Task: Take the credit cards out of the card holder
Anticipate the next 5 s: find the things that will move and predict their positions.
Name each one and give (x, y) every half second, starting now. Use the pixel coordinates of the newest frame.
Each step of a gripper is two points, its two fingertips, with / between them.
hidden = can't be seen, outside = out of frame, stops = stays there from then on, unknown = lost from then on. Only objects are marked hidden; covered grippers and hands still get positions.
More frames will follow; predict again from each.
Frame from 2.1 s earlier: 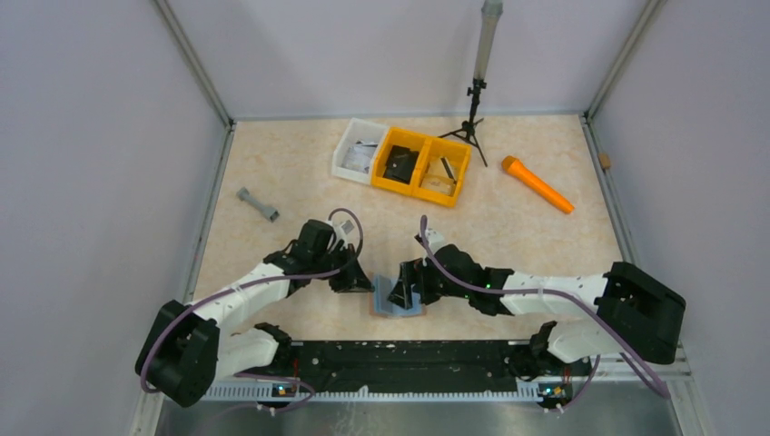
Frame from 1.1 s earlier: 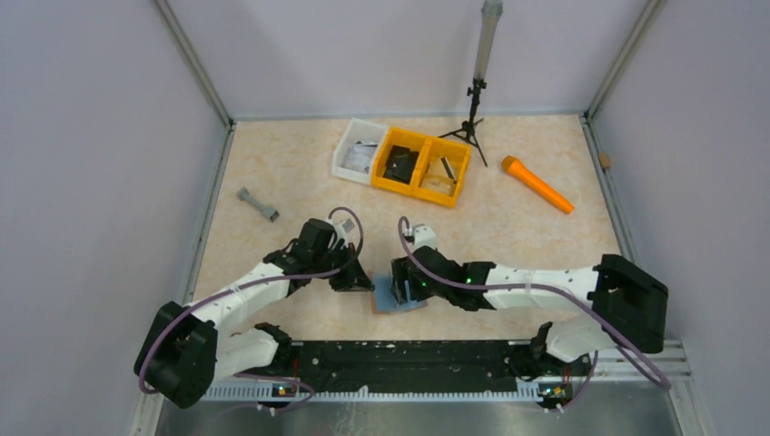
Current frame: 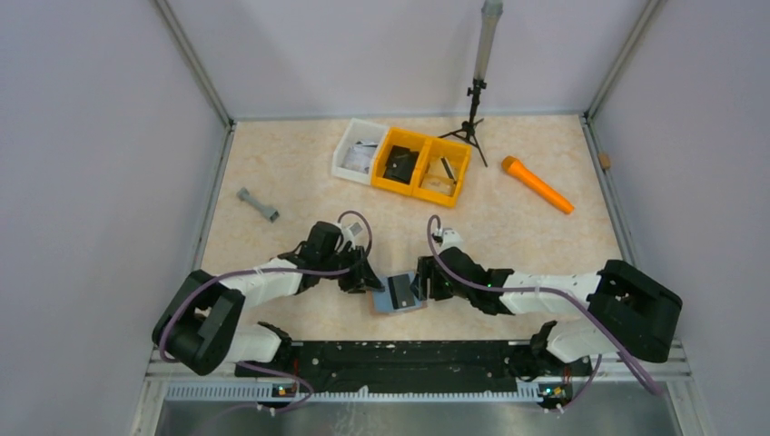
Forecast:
brown card holder with blue lining: (398, 294) (400, 281) (401, 268) (404, 262) (408, 261) (413, 261) stops
black credit card: (401, 290) (407, 276) (414, 262) (417, 257) (421, 257) (426, 257) (425, 258) stops
robot's left gripper: (381, 290)/(384, 288) (389, 272)/(389, 272) (388, 260)/(388, 260) (388, 259)/(388, 259) (387, 259)/(387, 259) (364, 248)/(373, 248) (403, 269)/(409, 268) (413, 264)/(417, 263) stops
robot's right gripper: (412, 286)/(429, 284) (422, 283)/(445, 281) (429, 263)/(437, 263) (430, 260)/(433, 262) (432, 258)/(432, 258) (441, 259)/(441, 259) (435, 262)/(435, 262) (432, 262)/(432, 262) (433, 259)/(433, 259) (436, 257)/(436, 257) (443, 257)/(443, 257)

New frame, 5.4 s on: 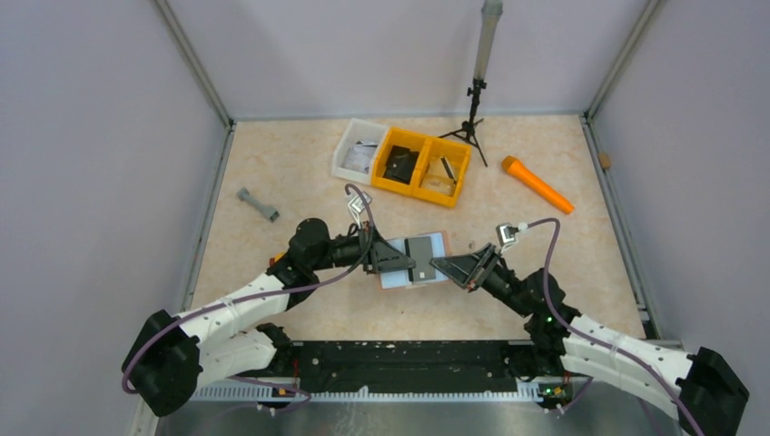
brown card holder with blue lining: (415, 260) (422, 258) (440, 255) (460, 251) (481, 247) (484, 245) (488, 243) (487, 242) (462, 243) (436, 248) (426, 257)
black credit card: (420, 259) (416, 258) (409, 238) (401, 213) (397, 183) (400, 175) (403, 169) stops
robot's left gripper: (415, 263)/(415, 263) (411, 261)/(411, 261) (404, 259)/(404, 259) (377, 230)/(377, 230) (394, 185)/(394, 185) (405, 147)/(405, 147) (403, 153)/(405, 149) (393, 170)/(403, 156) (400, 208)/(413, 200) (404, 253)/(409, 250) (405, 257)/(405, 257)
robot's right gripper: (433, 260)/(433, 260) (444, 258)/(444, 258) (447, 256)/(447, 256) (471, 251)/(471, 251) (492, 251)/(492, 251) (498, 247)/(498, 247) (500, 246)/(500, 247) (499, 246)/(499, 246) (475, 247)/(475, 247) (451, 252)/(451, 252) (447, 256)/(447, 256)

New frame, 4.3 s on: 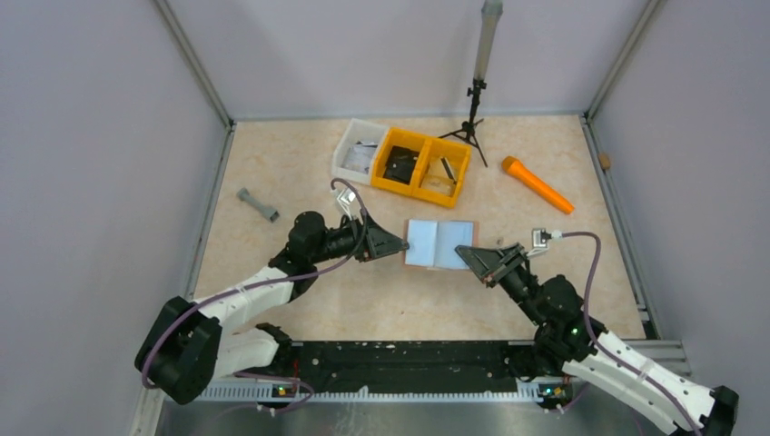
brown card holder with blue lining: (439, 245) (428, 255) (422, 261) (428, 266) (438, 273) (449, 280) (446, 281) (443, 281) (437, 279) stops
robot's left gripper: (399, 248)/(408, 244) (407, 257)/(407, 257) (407, 265)/(407, 265) (426, 270)/(426, 270) (432, 277)/(432, 277) (430, 279)/(432, 278) (415, 278)/(424, 278) (413, 278)/(418, 278) stops
robot's right gripper: (458, 247)/(458, 247) (445, 255)/(447, 257) (437, 264)/(437, 264) (430, 268)/(430, 268) (437, 268)/(446, 269) (471, 262)/(486, 266) (490, 277)/(511, 283) (481, 277)/(497, 281) (472, 276)/(472, 276) (427, 263)/(427, 263) (424, 273)/(424, 273)

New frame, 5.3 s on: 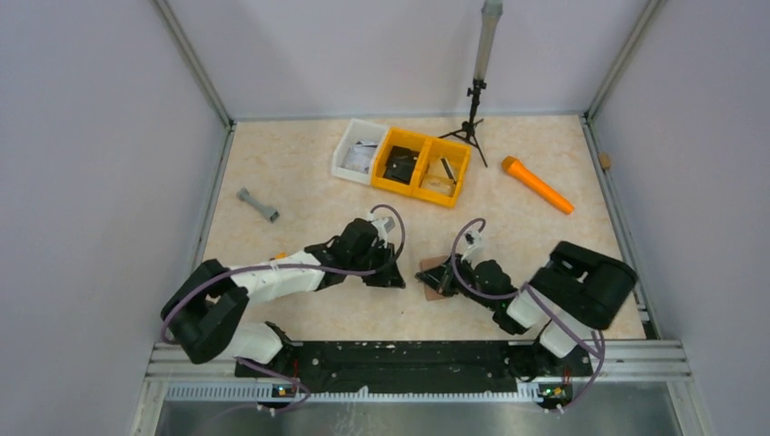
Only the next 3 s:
robot's left gripper: (400, 284)/(405, 285) (382, 280)/(389, 281) (343, 258)/(370, 258) (279, 229)/(313, 217) (249, 238)/(281, 223) (254, 225)/(286, 216) (259, 215)/(291, 208)
robot's right gripper: (418, 273)/(418, 273) (404, 261)/(411, 272) (405, 248)/(416, 255) (446, 213)/(473, 215) (511, 203)/(543, 212) (525, 214)/(558, 220) (516, 205)/(549, 207)

